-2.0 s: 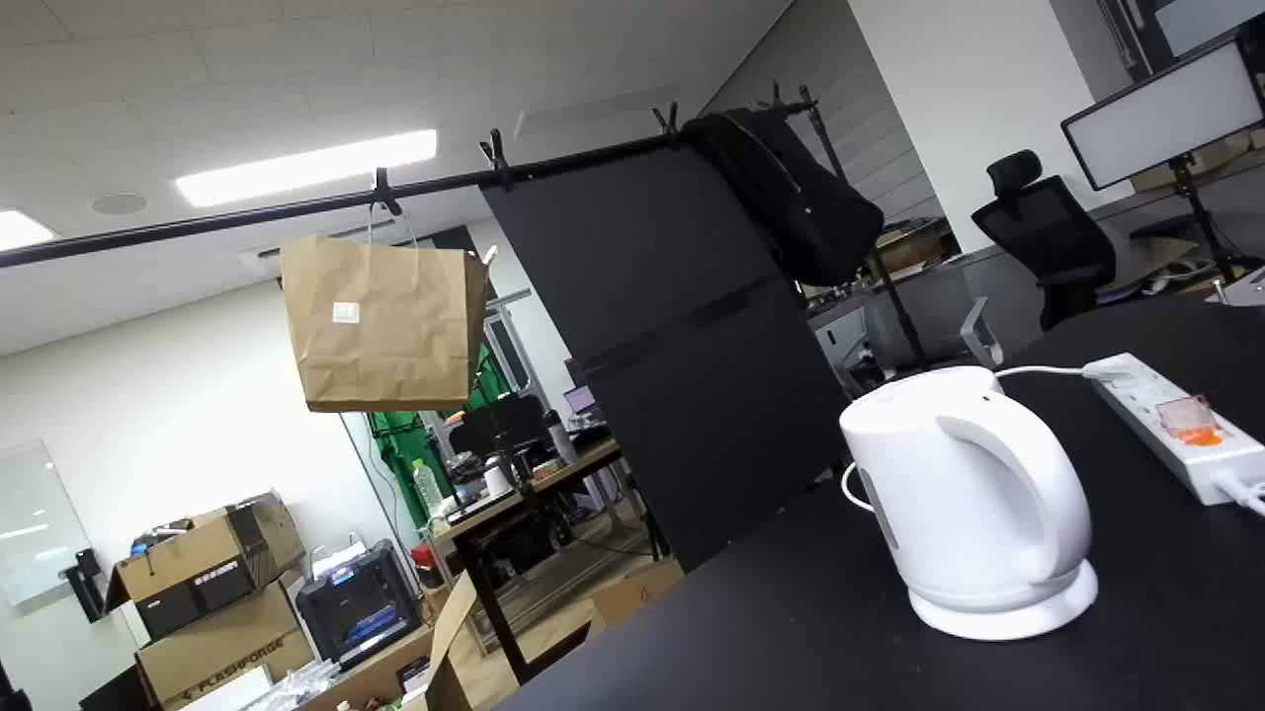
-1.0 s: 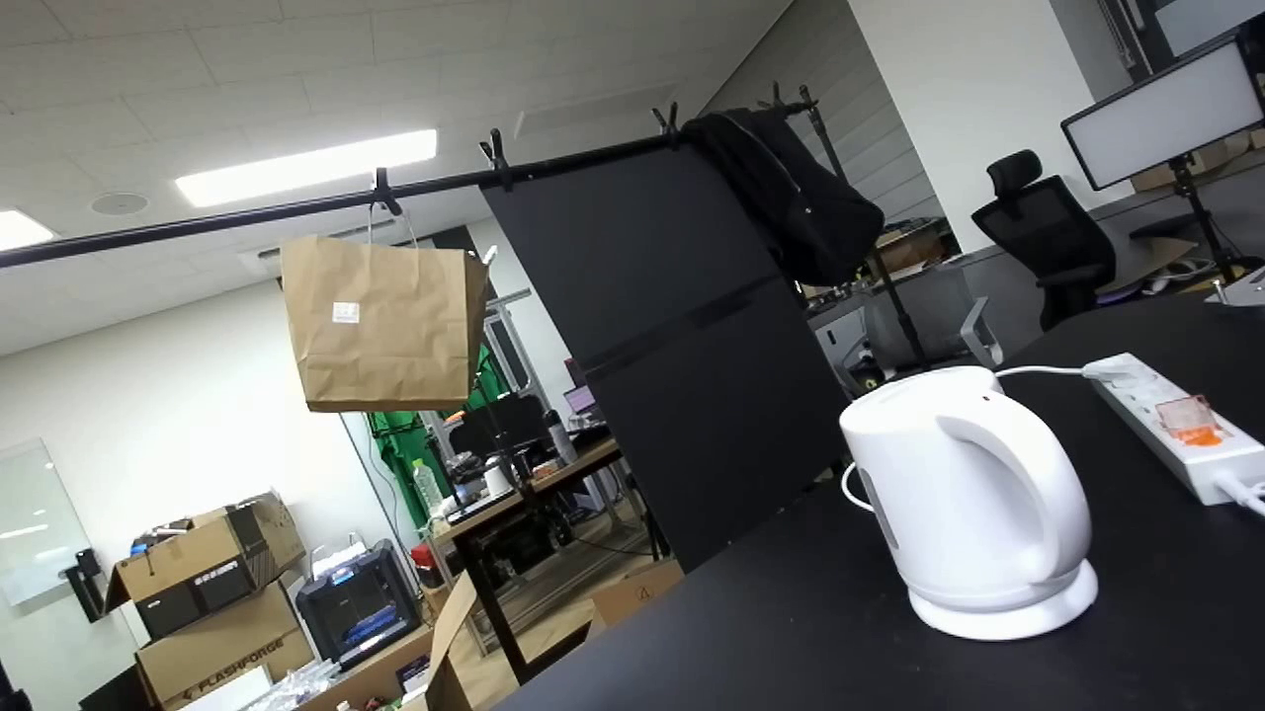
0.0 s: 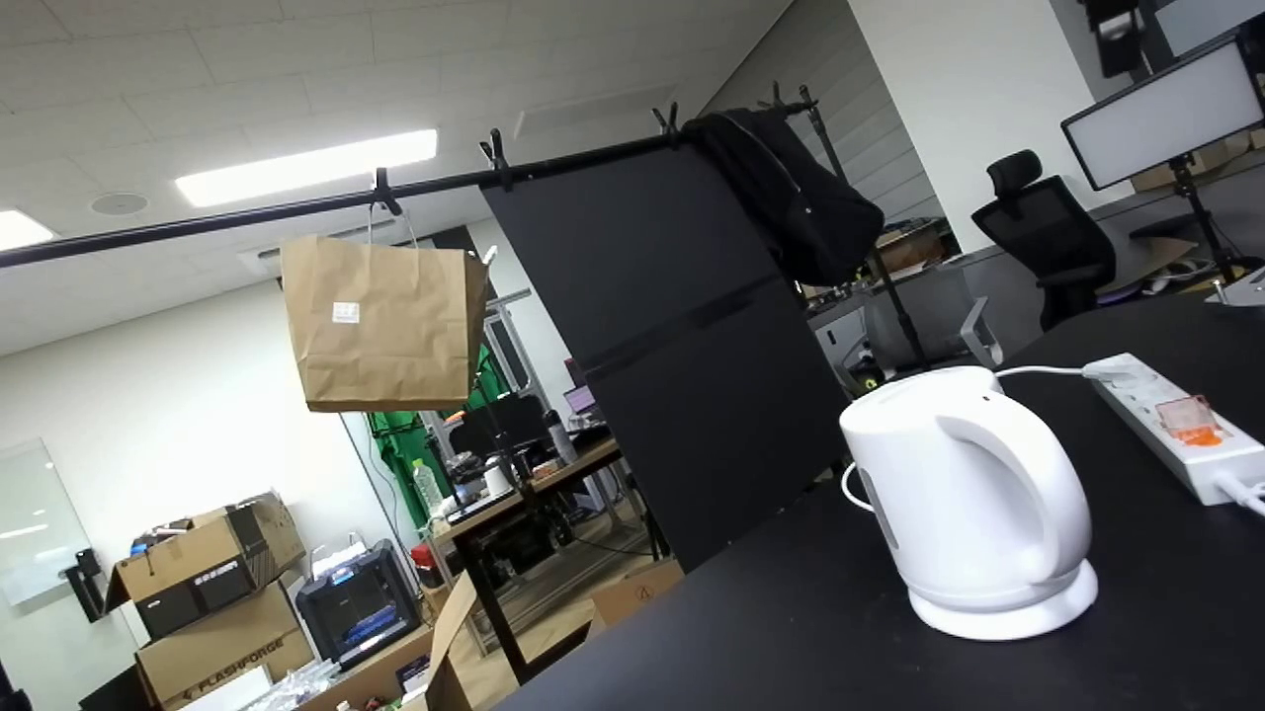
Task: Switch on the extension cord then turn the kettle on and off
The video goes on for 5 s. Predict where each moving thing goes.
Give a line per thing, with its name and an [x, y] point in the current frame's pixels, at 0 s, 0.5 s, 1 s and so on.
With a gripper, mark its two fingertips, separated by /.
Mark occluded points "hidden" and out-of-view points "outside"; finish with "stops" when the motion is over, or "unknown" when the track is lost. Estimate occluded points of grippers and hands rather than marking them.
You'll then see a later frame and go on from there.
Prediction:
gripper: [1116, 69]/[1120, 68] [1128, 138]/[1129, 138] [1146, 183]/[1146, 183] [1144, 182]/[1144, 182] [1160, 214]/[1161, 214] [1169, 315]/[1170, 316] [1165, 381]/[1166, 381] [1184, 400]/[1184, 400] [1203, 414]/[1204, 414] [1198, 435]/[1198, 435] [1194, 439]/[1195, 439]

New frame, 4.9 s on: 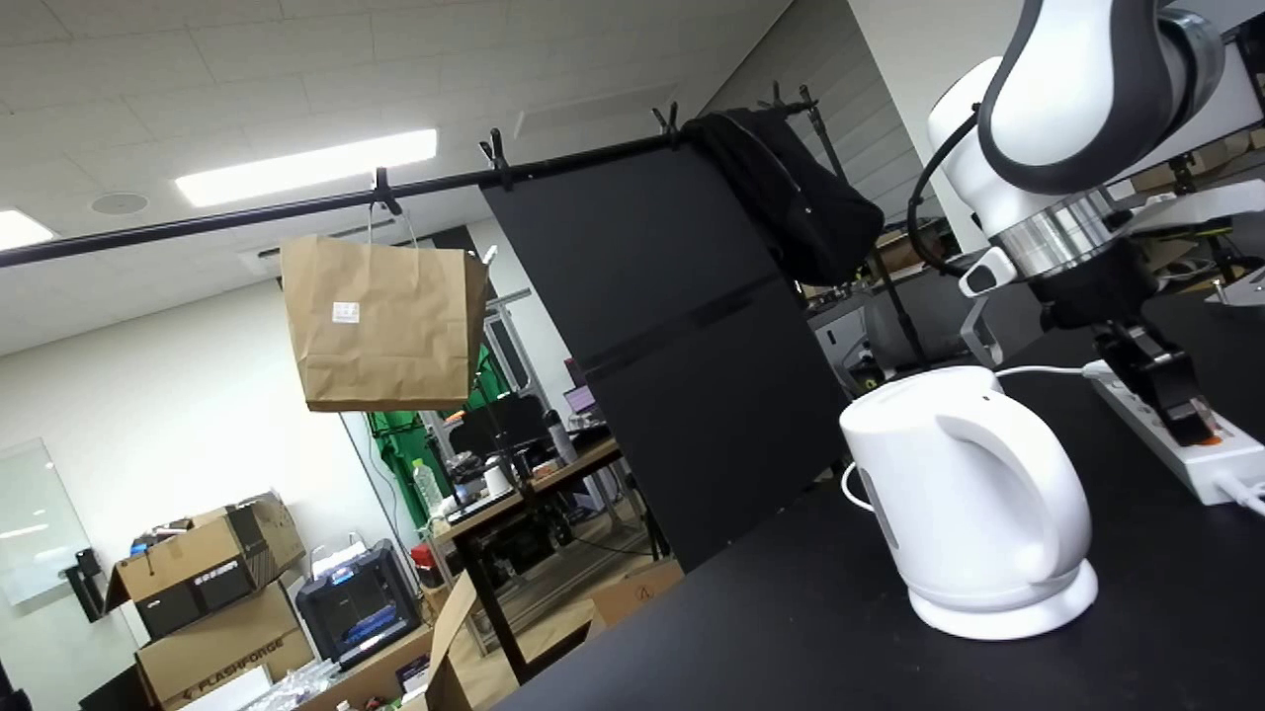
gripper: [1194, 438]/[1195, 439] [1194, 439]/[1195, 439] [1196, 439]/[1196, 439] [1196, 439]/[1196, 439] [1203, 422]/[1203, 423] [1227, 382]/[1227, 382] [1232, 384]/[1232, 384] [1235, 394]/[1236, 394] [1231, 414]/[1232, 414] [1230, 424]/[1231, 424] [1219, 427]/[1219, 428]

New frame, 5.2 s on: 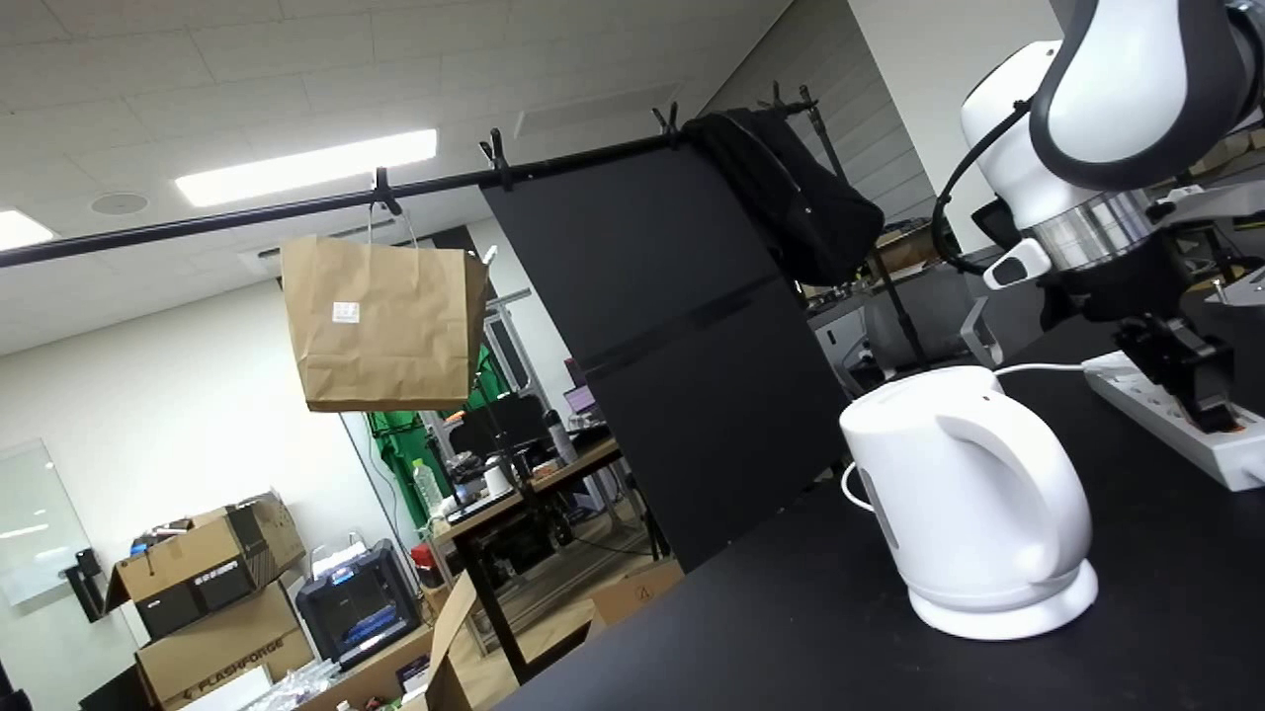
gripper: [1217, 428]/[1218, 428] [1221, 422]/[1222, 423] [1234, 411]/[1234, 412] [1238, 407]/[1238, 407] [1237, 406]/[1237, 407] [1238, 406]/[1239, 406] [1239, 406]/[1239, 406] [1238, 406]/[1238, 406] [1213, 387]/[1213, 388] [1188, 351]/[1189, 351] [1189, 323]/[1190, 323]

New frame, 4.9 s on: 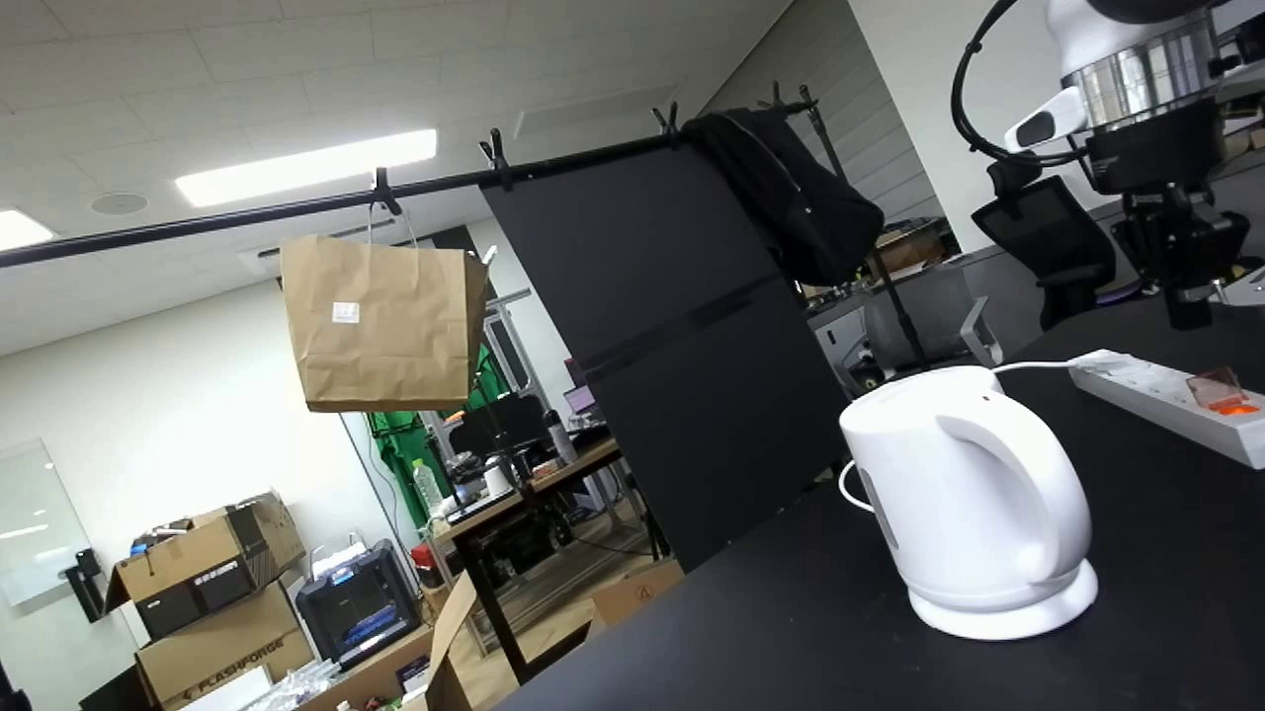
gripper: [1192, 325]/[1192, 325] [1142, 328]/[1143, 328] [1092, 331]/[1093, 331] [1095, 329]/[1095, 329] [1067, 331]/[1068, 331] [1026, 351]/[1027, 351] [1005, 360]/[1006, 360] [985, 366]/[986, 367] [980, 384]/[981, 384] [979, 393]/[980, 394] [983, 399]/[984, 399]

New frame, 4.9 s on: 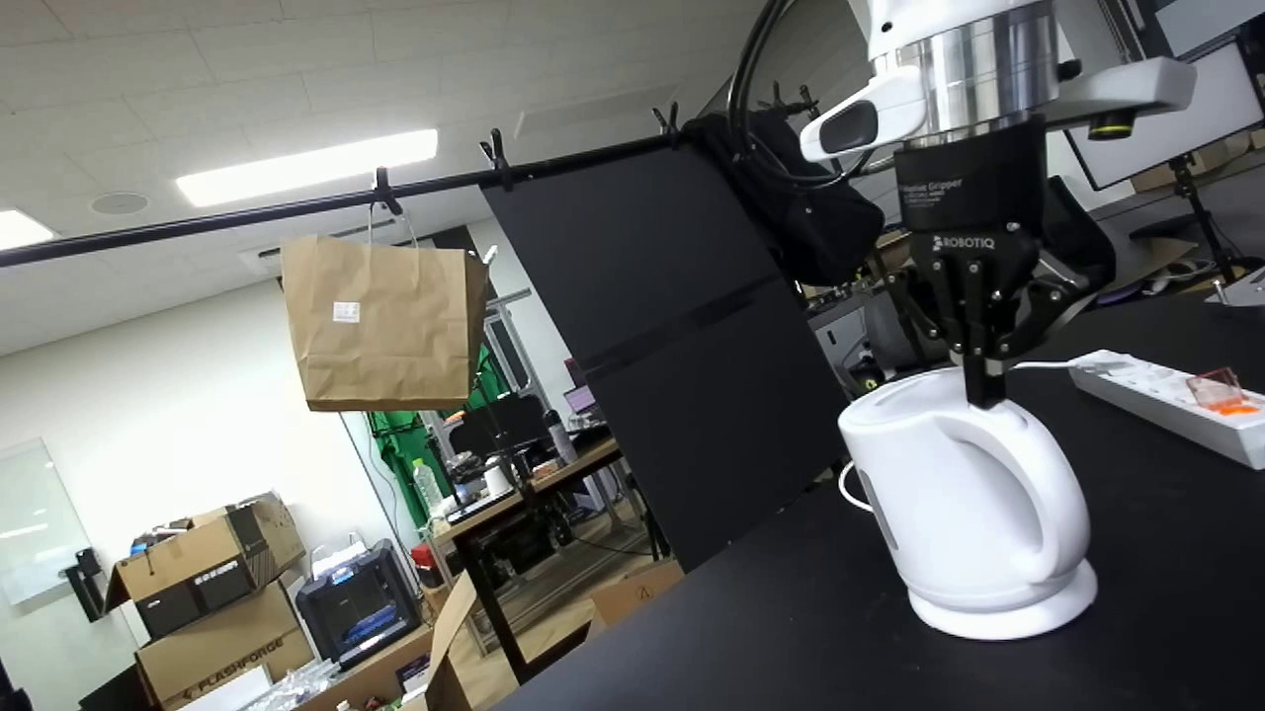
gripper: [983, 399]/[984, 399] [981, 397]/[982, 398] [940, 360]/[941, 361] [913, 324]/[914, 324] [919, 324]/[920, 325] [952, 336]/[953, 337] [970, 361]/[971, 361] [982, 370]/[983, 370] [989, 379]/[990, 379] [993, 386]/[993, 386] [995, 395]/[996, 395]

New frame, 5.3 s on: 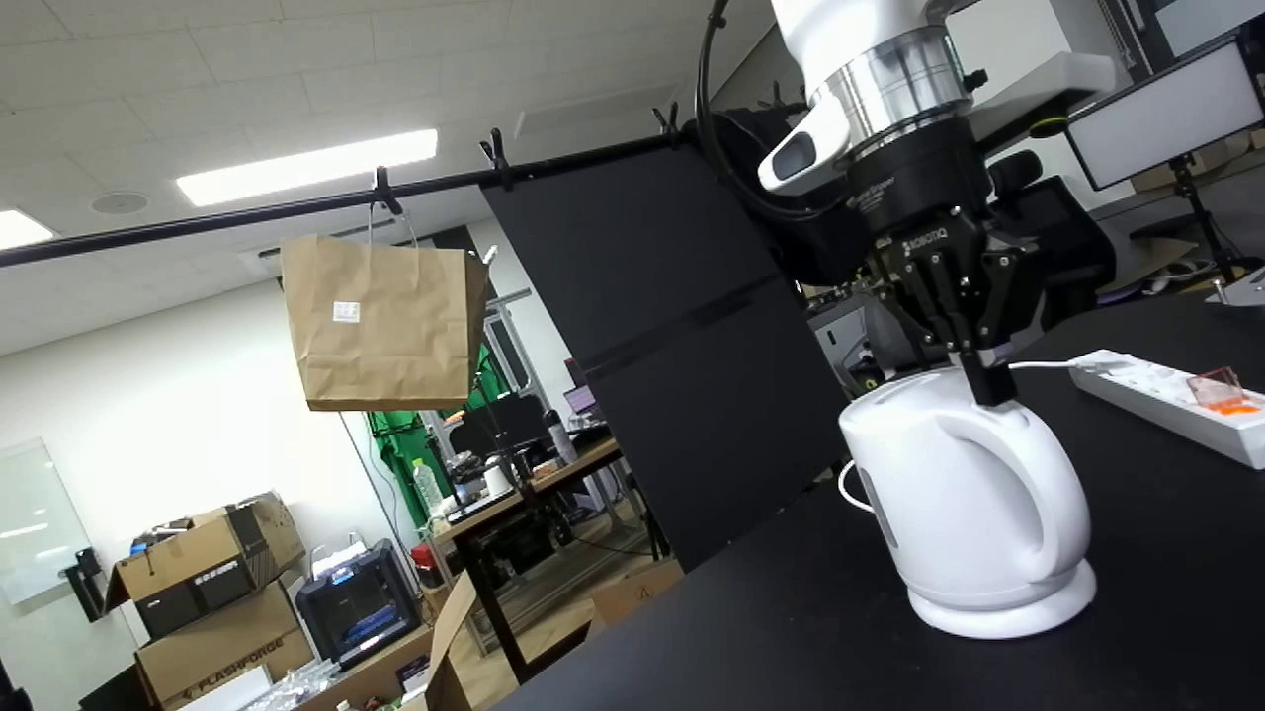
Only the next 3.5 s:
gripper: [997, 400]/[998, 400] [1001, 407]/[1003, 407] [1009, 410]/[1010, 410] [1019, 419]/[1020, 419] [1029, 431]/[1030, 431] [997, 411]/[998, 411] [936, 352]/[988, 342] [909, 332]/[1030, 307]

